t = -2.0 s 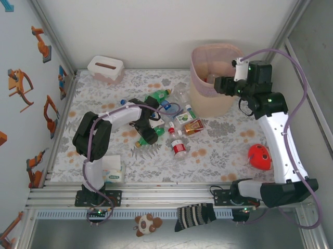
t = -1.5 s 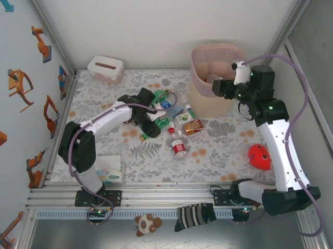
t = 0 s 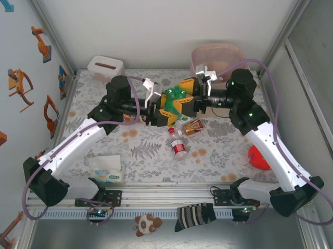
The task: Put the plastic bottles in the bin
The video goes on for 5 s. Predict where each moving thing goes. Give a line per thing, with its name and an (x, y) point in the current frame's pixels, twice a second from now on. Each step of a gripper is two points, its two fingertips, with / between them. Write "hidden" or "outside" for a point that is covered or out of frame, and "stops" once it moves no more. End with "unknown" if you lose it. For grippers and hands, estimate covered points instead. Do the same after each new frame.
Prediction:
green plastic bottle: (174, 101) (175, 101) (178, 99) (193, 85) (219, 63) (229, 62) (232, 74) (231, 78) stops
robot's left gripper: (176, 106)/(175, 118) (177, 107)/(176, 119) (175, 104)/(175, 120) (170, 102)/(171, 119) (170, 104)/(171, 121) (169, 105)/(171, 122) (169, 104)/(170, 121) (168, 104)/(170, 120) (167, 102)/(169, 118) (162, 102)/(168, 114) (160, 101)/(167, 113)
robot's right gripper: (174, 103)/(176, 89) (173, 102)/(174, 92) (173, 100)/(176, 90) (185, 78)/(195, 70) (214, 51)/(228, 49) (226, 50)/(239, 50) (228, 66)/(239, 66) (226, 66)/(240, 68) (228, 64)/(242, 66) (235, 61)/(240, 62) (231, 79)/(235, 79)

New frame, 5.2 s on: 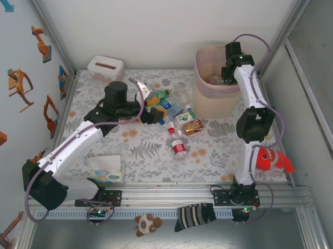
brown coffee bottle: (135, 118) (135, 118) (135, 118) (135, 118) (135, 120) (136, 123) (136, 124) (137, 125) (139, 125) (144, 119) (158, 103)
robot's left gripper: (160, 101)/(166, 112) (160, 101)/(166, 112) (156, 102)/(165, 110) (145, 106)/(156, 113) (131, 110)/(144, 118) (129, 116)/(142, 124) (130, 124)/(141, 131) (130, 129)/(139, 135) (131, 129)/(139, 134) (136, 124)/(143, 128) (152, 111)/(156, 116)
robot's right gripper: (229, 79)/(234, 79) (227, 78)/(231, 78) (224, 72)/(229, 72) (229, 71)/(235, 71) (228, 77)/(234, 78) (228, 77)/(234, 77) (228, 77)/(234, 78) (227, 77)/(233, 78) (227, 77)/(233, 78) (221, 79)/(227, 80) (198, 73)/(203, 74)

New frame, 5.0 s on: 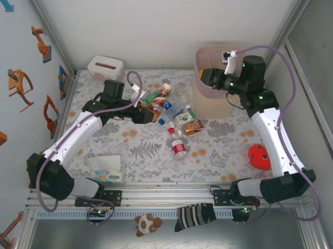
brown coffee bottle: (158, 103) (166, 97) (166, 97) (166, 97) (166, 97) (172, 91) (196, 75) (215, 64) (210, 67) (207, 69) (207, 67)
robot's left gripper: (151, 111)/(156, 116) (162, 106)/(163, 113) (163, 105)/(163, 112) (163, 105)/(163, 112) (163, 105)/(164, 112) (161, 102)/(163, 112) (149, 95)/(155, 103) (151, 92)/(157, 98) (151, 90)/(157, 95) stops
robot's right gripper: (199, 73)/(204, 74) (178, 73)/(183, 72) (171, 76)/(174, 75) (171, 77)/(174, 76) (168, 77)/(171, 76) (172, 74)/(175, 73) (201, 53)/(208, 54) (222, 37)/(229, 38) (209, 52)/(215, 52) (207, 54)/(212, 55) (205, 56)/(210, 57)

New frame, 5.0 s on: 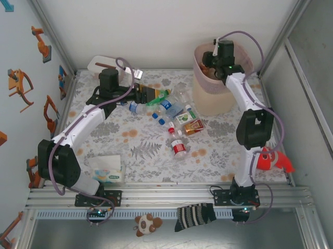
green plastic bottle: hidden (225, 79) (225, 81) (226, 81) (226, 79) (226, 79) (226, 79) (229, 78) (232, 79) stops
brown coffee bottle: (207, 67) (206, 70) (209, 73) (210, 73) (211, 71) (211, 71) (214, 73) stops
robot's left gripper: (153, 90)/(159, 94) (153, 90)/(159, 94) (152, 91)/(159, 94) (150, 92)/(157, 95) (147, 94)/(156, 96) (146, 100)/(155, 101) (146, 100)/(155, 101) (146, 100)/(156, 101) (146, 100)/(156, 102) (141, 99)/(152, 100) (127, 103)/(138, 96)
robot's right gripper: (205, 56)/(210, 57) (202, 62)/(208, 63) (203, 67)/(211, 69) (207, 70)/(218, 73) (215, 58)/(227, 62) (218, 60)/(221, 61) (216, 65)/(218, 65) (220, 69)/(221, 70) (221, 69)/(223, 70) (232, 50)/(234, 51) (233, 55)/(236, 56)

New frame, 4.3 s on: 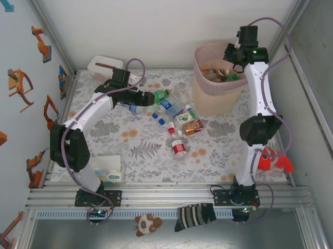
clear bottle with blue label: (134, 107) (134, 107) (134, 107) (133, 108) (133, 108) (134, 94) (146, 84) (157, 74) (160, 72) (161, 73) (166, 69)
robot's left gripper: (144, 100)/(154, 101) (133, 100)/(144, 97) (125, 109)/(134, 99) (129, 113)/(135, 104) (129, 111)/(134, 103) (129, 94)/(134, 87) (144, 68)/(146, 65) (159, 65)/(158, 67) (164, 67)/(162, 70) (165, 68)/(163, 72) (161, 64)/(160, 74)
robot's right gripper: (228, 55)/(230, 55) (233, 54)/(236, 55) (234, 56)/(237, 57) (233, 58)/(236, 59) (227, 62)/(230, 63) (206, 64)/(209, 65) (177, 71)/(182, 71) (165, 70)/(170, 68) (160, 77)/(164, 73) (158, 79)/(160, 76) (161, 77)/(163, 73)

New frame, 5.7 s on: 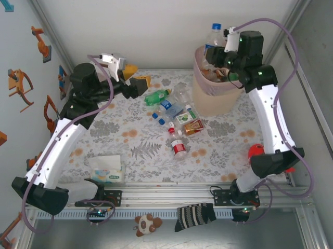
clear bottle with blue label: (213, 48) (213, 61) (213, 68) hidden hidden hidden (214, 77) hidden (214, 77) stops
robot's left gripper: (138, 68)/(149, 79) (126, 74)/(141, 81) (128, 78)/(141, 84) (129, 80)/(142, 85) (129, 79)/(142, 84) (131, 80)/(143, 85) (127, 83)/(140, 87) (122, 91)/(135, 94) (117, 98)/(131, 101) stops
robot's right gripper: (207, 52)/(213, 52) (213, 63)/(219, 63) (206, 82)/(212, 81) (203, 89)/(208, 88) (201, 87)/(210, 86) (207, 77)/(217, 76) (207, 74)/(218, 73) (182, 104)/(192, 101) (172, 129)/(182, 126) (168, 142)/(180, 138) (170, 146)/(182, 142)

